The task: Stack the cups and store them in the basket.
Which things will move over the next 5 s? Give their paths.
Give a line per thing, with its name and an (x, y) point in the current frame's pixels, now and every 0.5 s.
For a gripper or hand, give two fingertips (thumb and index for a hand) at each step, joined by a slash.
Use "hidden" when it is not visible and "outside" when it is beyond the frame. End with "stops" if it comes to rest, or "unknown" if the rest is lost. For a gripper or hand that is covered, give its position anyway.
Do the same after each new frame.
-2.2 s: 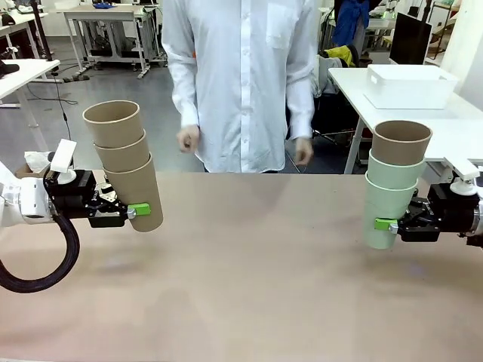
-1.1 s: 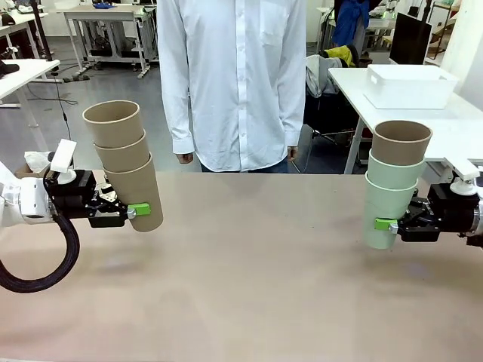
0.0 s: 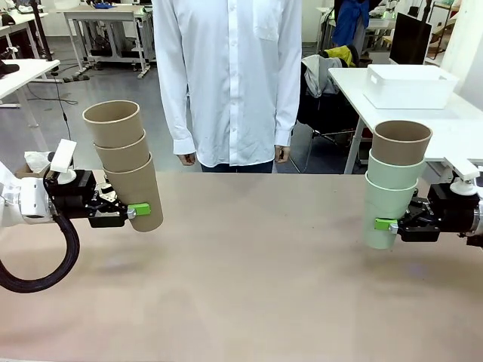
white plastic basket: (410, 86) (410, 86) (410, 86) (410, 86) (410, 86) (402, 86) (382, 85) (368, 69) (355, 66) (346, 82) (317, 104)
hand on the left: (193, 162)/(189, 164) (214, 166)/(210, 169) (264, 156)/(259, 159) (321, 129)/(315, 131) (391, 91)/(395, 88) (427, 72)/(432, 68) (411, 80)/(405, 85) (392, 59)/(387, 66) (372, 55)/(368, 63) (336, 72)/(335, 81) (274, 86)/(275, 96)
hand on the right: (277, 158)/(280, 162) (285, 140)/(288, 143) outside outside outside (371, 76)/(362, 79) outside (364, 38)/(360, 42) (357, 41)/(358, 45) (374, 55)/(368, 62) (363, 77)/(352, 86)

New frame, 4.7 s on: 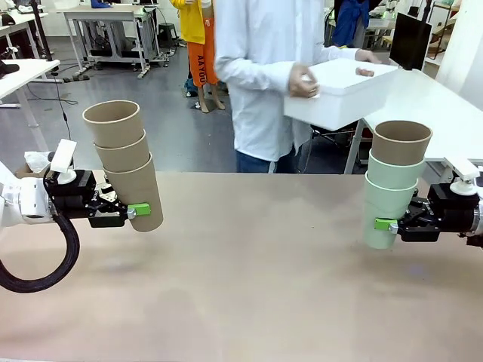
white plastic basket: (341, 93) (301, 112) (268, 128) (259, 162) (263, 210) (263, 210) (263, 210) (260, 208) (257, 208) (257, 208) (260, 210)
hand on the left: (315, 81)/(317, 91) (246, 89)/(246, 100) (208, 100)/(205, 111) (191, 137)/(193, 143) (175, 190)/(186, 189) (173, 190)/(185, 189) (172, 189)/(184, 188) (168, 184)/(182, 184) (164, 181)/(179, 181) (164, 180)/(179, 180) (166, 184)/(180, 184)
hand on the right: (380, 63)/(368, 73) (352, 86)/(342, 95) (329, 102)/(324, 113) (327, 137)/(324, 146) (335, 187)/(334, 193) (336, 185)/(336, 191) (338, 183)/(337, 189) (338, 183)/(337, 189) (338, 184)/(337, 190) stops

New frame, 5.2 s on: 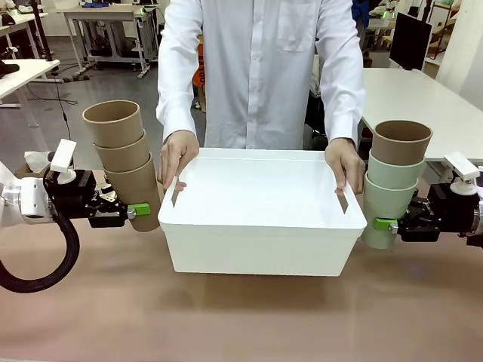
green cup stack with brown top cup: (393, 183) (393, 183) (393, 183) (408, 145) (346, 120) (283, 152) (275, 191) (268, 215) (244, 216) (252, 218) (259, 220)
hand on the left: (167, 187)/(180, 186) (175, 167)/(186, 167) (186, 154)/(186, 164) (184, 153)/(183, 162) (186, 155)/(183, 162) (183, 156)/(183, 163) (183, 155)/(183, 162) (185, 155)/(184, 161) (184, 155)/(183, 162) stops
hand on the right: (341, 186)/(340, 192) (338, 207)/(333, 210) (337, 208)/(331, 211) (340, 204)/(332, 209) (343, 206)/(334, 210) (345, 210)/(348, 219) (346, 210)/(349, 220) outside outside outside outside
robot's right gripper: (366, 202)/(372, 223) (366, 202)/(372, 223) (366, 202)/(372, 223) (377, 170)/(383, 188) (341, 151)/(338, 166) (295, 176)/(284, 195) (293, 204)/(282, 225) (289, 227)/(279, 251) (267, 225)/(259, 250) (264, 219)/(255, 246) (271, 203)/(262, 230)

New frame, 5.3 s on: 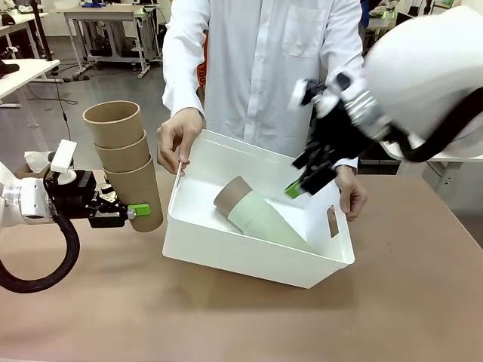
stack of brown cups: (127, 164) (127, 164) (127, 164) (127, 164) (127, 164) (127, 164) (119, 146) (125, 114) (165, 76) (224, 109) (253, 138)
green cup stack with brown top cup: (264, 222) (275, 221) (288, 232) (271, 224) (266, 225) (264, 225) (265, 226) (263, 227) (257, 230) (251, 233) (253, 234)
white plastic basket: (256, 209) (264, 206) (278, 201) (280, 189) (278, 192) (278, 193) (280, 194) (278, 197) (272, 200) (265, 202) (266, 203)
hand on the left: (184, 160)/(183, 166) (187, 166)/(187, 173) (192, 179)/(197, 182) (190, 185)/(199, 188) (186, 182)/(195, 187) (186, 183)/(195, 188) (186, 183)/(195, 189) (184, 184)/(193, 191) (178, 187)/(187, 195) (171, 189)/(180, 198) (173, 191)/(181, 200)
hand on the right: (346, 210)/(349, 219) (354, 204)/(358, 210) (367, 178)/(371, 183) (358, 140)/(364, 149) (359, 142)/(365, 151) (360, 140)/(366, 150) (362, 141)/(368, 151) (361, 142)/(367, 151) (355, 144)/(361, 153) (348, 147)/(354, 155) (348, 150)/(355, 158)
robot's left gripper: (151, 208)/(155, 185) (151, 208)/(155, 185) (151, 208)/(155, 185) (151, 208)/(155, 185) (151, 208)/(155, 185) (151, 208)/(155, 185) (151, 208)/(154, 185) (136, 158)/(139, 138) (172, 132)/(168, 114) (216, 155)/(209, 137) (236, 176)/(230, 159)
robot's right gripper: (291, 172)/(283, 198) (378, 136)/(381, 157) (433, 139)/(444, 160) (429, 144)/(439, 165) stops

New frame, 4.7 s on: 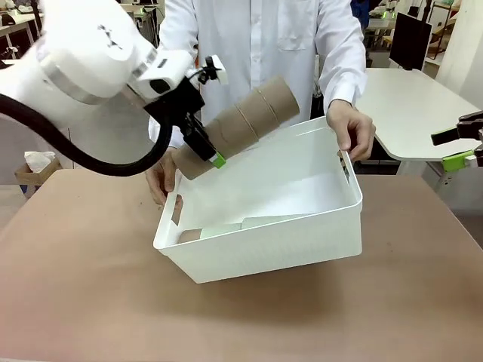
stack of brown cups: (239, 127) (263, 146) (265, 161) (262, 175) (263, 186) (251, 196) (253, 198) (251, 196) (240, 188) (239, 187) (242, 168)
green cup stack with brown top cup: (249, 234) (255, 235) (251, 232) (249, 230) (250, 228) (251, 229) (253, 228) (252, 223) (244, 214) (241, 213) hidden
white plastic basket: (262, 203) (269, 204) (264, 201) (261, 200) (262, 198) (262, 199) (266, 197) (265, 195) (260, 190) (258, 191) (261, 169)
hand on the left: (170, 190)/(178, 199) (174, 191)/(183, 201) (170, 189)/(178, 198) (169, 187)/(176, 198) (171, 186)/(178, 195) (173, 187)/(178, 198) (175, 184)/(182, 194) (175, 173)/(181, 183) (169, 149)/(173, 163) (168, 149)/(171, 162) (176, 128)/(179, 142)
hand on the right: (345, 149)/(351, 157) (350, 151)/(357, 159) (346, 146)/(352, 155) (343, 145)/(349, 154) (342, 145)/(348, 154) (341, 150)/(346, 158) (345, 148)/(351, 156) (349, 151)/(355, 159) (352, 156)/(357, 165) (352, 155)/(357, 164) (349, 133)/(354, 143)
robot's left gripper: (222, 164)/(216, 147) (243, 181)/(238, 163) (245, 194)/(241, 174) (240, 207)/(238, 187) (245, 213)/(242, 191) (245, 206)/(243, 183) (228, 179)/(229, 158) (147, 162)/(158, 137) (76, 157)/(92, 126) (82, 161)/(99, 131) (82, 161)/(98, 131)

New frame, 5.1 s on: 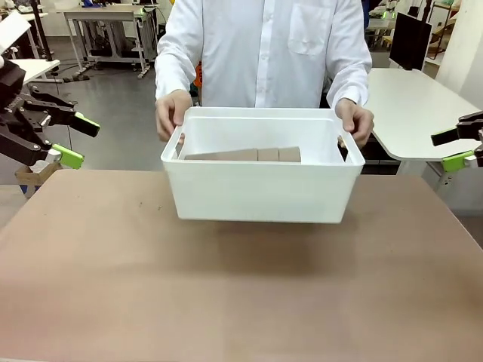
stack of brown cups: (243, 164) (243, 129) (247, 122) (275, 106) hidden hidden hidden hidden hidden hidden hidden
white plastic basket: (262, 164) (257, 127) (262, 121) (285, 106) (334, 81) (372, 66) (392, 74) (406, 88) (409, 93) stops
hand on the left: (178, 124)/(180, 138) (192, 95)/(192, 108) (202, 95)/(202, 107) (233, 90)/(235, 98) (320, 70)/(319, 79) (383, 59)/(380, 68) (411, 67)/(406, 75) (427, 85)/(423, 92) (408, 103)/(403, 109) (352, 129)/(346, 133) (314, 143)/(308, 148)
hand on the right: (349, 129)/(353, 139) (325, 100)/(329, 109) (316, 94)/(319, 102) (326, 71)/(327, 83) (355, 48)/(354, 57) (372, 36)/(370, 42) (379, 46)/(376, 49) (392, 61)/(387, 62) (397, 66)/(391, 66) outside outside

